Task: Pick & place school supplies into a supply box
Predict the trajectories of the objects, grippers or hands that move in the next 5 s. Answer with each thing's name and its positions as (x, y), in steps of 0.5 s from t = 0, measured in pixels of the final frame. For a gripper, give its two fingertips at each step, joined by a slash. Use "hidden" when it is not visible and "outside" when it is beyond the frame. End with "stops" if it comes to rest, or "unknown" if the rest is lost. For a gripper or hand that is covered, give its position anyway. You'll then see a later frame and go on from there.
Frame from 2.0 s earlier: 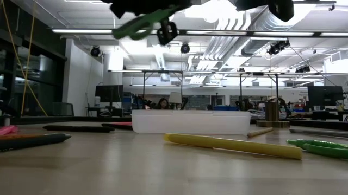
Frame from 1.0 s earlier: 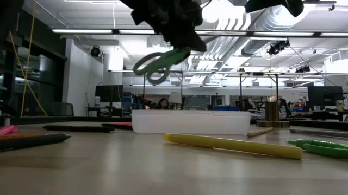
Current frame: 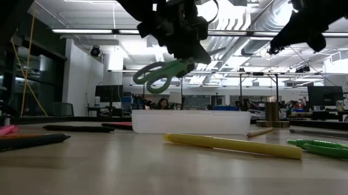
green-handled scissors: (175, 69) (183, 72) (181, 77) (179, 81) (181, 90) (182, 94) (181, 96) (182, 100) (184, 106) (183, 107) (183, 109)
robot's left gripper: (210, 60)/(210, 60) (220, 63)/(220, 63) (213, 72)/(213, 72) (213, 78)/(213, 78) (216, 85)/(216, 85) (215, 90)/(215, 90) (213, 95)/(213, 94) (212, 97)/(213, 93) (212, 100)/(214, 93) (208, 104)/(211, 92) (207, 106)/(212, 87)
robot's right gripper: (270, 45)/(270, 45) (273, 42)/(273, 43) (274, 48)/(274, 49) (277, 49)/(276, 50) (276, 47)/(276, 48) stops

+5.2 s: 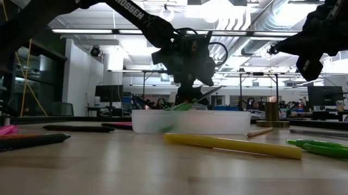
green-handled scissors: (183, 109) (184, 114) (185, 119) (185, 122) (185, 122) (185, 122) (185, 122) (185, 122) (185, 124) stops
robot's left gripper: (208, 104)/(212, 84) (210, 102)/(215, 81) (214, 100)/(219, 79) (212, 101)/(218, 82) (215, 102)/(221, 87) (214, 107)/(221, 101) (214, 107)/(221, 104) (215, 109)/(221, 108) (214, 111)/(220, 112) (210, 113)/(216, 117) (205, 114)/(211, 119)

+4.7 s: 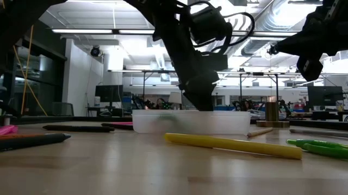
robot's left gripper: (207, 114)/(213, 118) (205, 115)/(211, 119) (207, 111)/(215, 113) (210, 89)/(219, 88) (178, 89)/(183, 88) (166, 73)/(169, 71) (144, 72)/(149, 69) (136, 80)/(141, 77) (134, 90)/(138, 88) (133, 91)/(137, 89) (135, 96)/(139, 95)
robot's right gripper: (276, 46)/(276, 47) (276, 46)/(276, 47) (277, 46)/(276, 47) (277, 45)/(277, 46) (277, 46)/(277, 46) (278, 51)/(278, 52) (278, 54)/(278, 55) stops

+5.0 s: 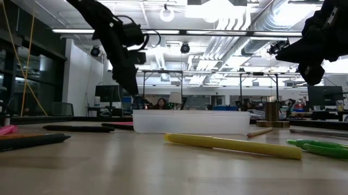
pink pencil with blue eraser: (129, 124) (129, 124) (129, 124) (129, 124) (129, 124) (129, 124) (129, 124) (129, 124) (129, 124) (127, 119) (122, 104)
robot's left gripper: (135, 96)/(139, 95) (135, 113)/(138, 112) (139, 117)/(142, 118) (130, 124)/(133, 124) (131, 125)/(135, 127) (134, 126)/(136, 127) (135, 126)/(135, 127) (135, 125)/(135, 125) (133, 125)/(134, 125) (129, 119)/(129, 119) (124, 105)/(125, 105)

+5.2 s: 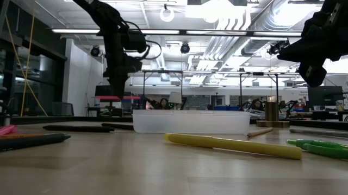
pink pencil with blue eraser: (119, 97) (116, 89) (119, 88) (131, 64) (144, 40) (144, 35) (147, 32) (153, 33) (160, 38) (171, 37) (182, 45)
robot's left gripper: (122, 98)/(122, 98) (119, 90)/(120, 90) (123, 88)/(123, 88) (142, 58)/(143, 57) (146, 42)/(147, 41) (147, 37)/(147, 36) (150, 33)/(150, 32) (157, 37)/(157, 35) (164, 40)/(165, 38) (175, 38)/(176, 36) (186, 45)/(187, 44)
robot's right gripper: (278, 54)/(278, 55) (278, 54)/(278, 55) (283, 41)/(282, 42) (283, 41)/(283, 42) (283, 41)/(283, 41) (283, 41)/(283, 41) (283, 41)/(283, 41) (283, 41)/(283, 41) (285, 40)/(284, 41) stops

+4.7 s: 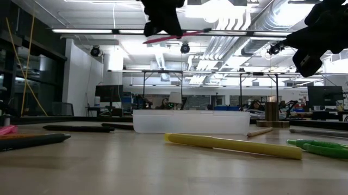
pink pencil with blue eraser: (177, 36) (185, 51) (193, 61) (192, 65) (192, 80) (191, 86) (190, 93) (189, 100) (189, 100) (189, 102) (189, 106)
robot's left gripper: (180, 38)/(181, 37) (188, 53)/(190, 51) (195, 62)/(196, 61) (196, 66)/(197, 64) (191, 85)/(192, 84) (194, 87)/(195, 86) (193, 100)/(194, 99) (192, 101)/(193, 100) (192, 101)/(193, 100) (191, 104)/(193, 103) (189, 114)/(190, 114)
robot's right gripper: (285, 39)/(285, 40) (287, 38)/(286, 39) (288, 38)/(288, 39) (290, 36)/(289, 38) (294, 34)/(293, 35) (296, 33)/(295, 34) (296, 32)/(295, 34) (296, 32)/(295, 33) (296, 30)/(295, 31) stops

